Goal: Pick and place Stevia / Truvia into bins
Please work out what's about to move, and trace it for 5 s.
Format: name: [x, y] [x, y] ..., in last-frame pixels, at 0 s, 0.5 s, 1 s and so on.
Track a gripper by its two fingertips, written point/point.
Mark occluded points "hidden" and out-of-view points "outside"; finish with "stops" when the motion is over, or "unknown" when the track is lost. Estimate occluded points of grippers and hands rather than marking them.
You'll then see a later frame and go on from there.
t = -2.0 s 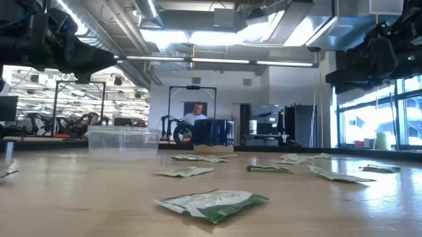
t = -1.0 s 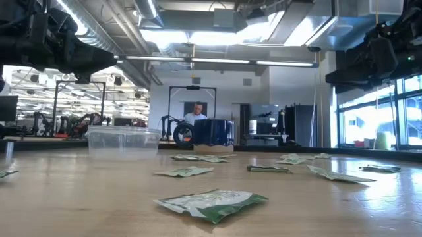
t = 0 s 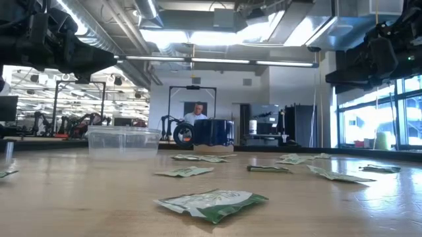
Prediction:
robot's left gripper: [116, 63]/[113, 58] [116, 63]/[113, 58] [116, 63]/[113, 58] [116, 63]/[113, 58] [116, 63]/[113, 58] [116, 62]/[113, 59] [115, 54]/[111, 50] [127, 19]/[119, 13] [86, 64]/[73, 58] [59, 122]/[40, 118] [27, 146]/outside
robot's right gripper: [325, 79]/[325, 81] [325, 79]/[325, 81] [325, 79]/[325, 81] [325, 79]/[325, 81] [325, 79]/[325, 81] [325, 79]/[325, 81] [324, 72]/[325, 75] [324, 68]/[324, 70] [325, 80]/[325, 81] stops

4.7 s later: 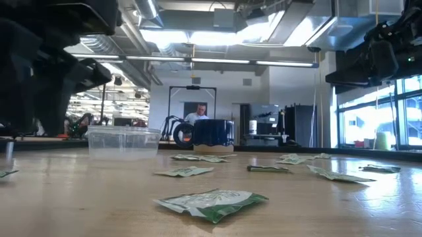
green and white sweetener packet: [1, 174] [1, 174] [1, 176] [0, 178] [1, 180] [80, 124] [128, 110] [127, 141] [128, 153] stops
robot's left gripper: [50, 136]/[22, 132] [20, 163]/outside outside [2, 199]/outside [1, 201]/outside [112, 95]/[110, 94] [135, 118]/[134, 119] [132, 129]/[132, 129] [170, 104]/[169, 105] [187, 123]/[185, 122] [186, 155]/[183, 157]

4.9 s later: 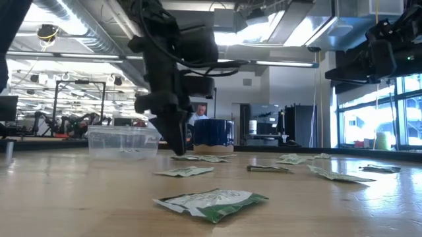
green and white sweetener packet: [187, 158] [186, 158] [186, 158] [185, 158] [178, 148] [164, 126] [150, 103] [131, 124] [134, 153] stops
green and white sweetener packet: [213, 159] [213, 159] [213, 159] [213, 159] [215, 160] [220, 160] [224, 161] stops
robot's left gripper: [184, 154]/[182, 155] [184, 156]/[183, 157] [183, 157]/[183, 157] [181, 160]/[179, 160] [180, 162]/[179, 162] [190, 124]/[190, 124] [147, 106]/[147, 105] [132, 126]/[132, 126] [153, 113]/[153, 113] [184, 121]/[184, 121] [186, 147]/[185, 148]

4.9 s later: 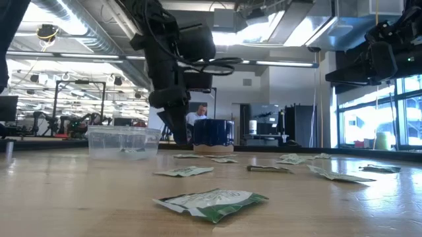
green and white sweetener packet: [189, 156] [189, 156] [190, 140] [192, 123] [181, 117] [151, 125] [135, 141] [135, 147] stops
robot's left gripper: [185, 144]/[185, 145] [184, 154]/[183, 156] [183, 161]/[182, 162] [183, 146]/[183, 146] [167, 101]/[167, 101] [130, 125]/[130, 125] [131, 131]/[131, 131] [182, 98]/[182, 97] [217, 129]/[217, 130] [225, 149]/[225, 151] [219, 157]/[220, 158]

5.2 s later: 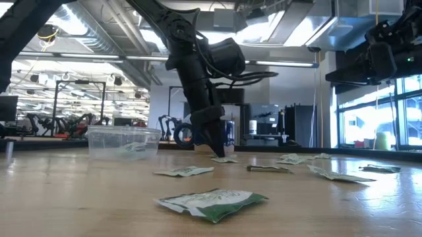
green and white sweetener packet: [223, 156] [210, 143] [187, 140] [161, 140] [136, 140] [130, 145] stops
green and white sweetener packet: [224, 161] [221, 161] [221, 161] [221, 161] [221, 161] [221, 161] [221, 161] [221, 161] [220, 161] [213, 160] [190, 156]
robot's left gripper: [219, 158]/[219, 159] [210, 149]/[210, 149] [168, 100]/[168, 100] [142, 109]/[142, 109] [132, 135]/[132, 135] [152, 117]/[151, 117] [212, 110]/[210, 110] [216, 149]/[214, 150] [213, 159]/[212, 161] [211, 161]/[211, 161] [186, 105]/[186, 105]

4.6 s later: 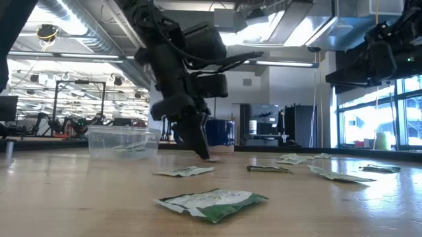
green and white sweetener packet: [212, 159] [185, 155] [158, 150] [131, 145] stops
green and white sweetener packet: [185, 172] [185, 172] [185, 172] [185, 172] [185, 172] [185, 172] [185, 171] [179, 159] [164, 129] [149, 98] [138, 107]
robot's left gripper: [207, 156]/[207, 156] [176, 96]/[176, 96] [131, 124]/[131, 124] [132, 129]/[132, 129] [190, 82]/[186, 79] [197, 135]/[191, 135] [180, 164]/[176, 165] [171, 183]/[168, 184] [172, 173]/[172, 173] [148, 86]/[148, 86] [125, 124]/[125, 124]

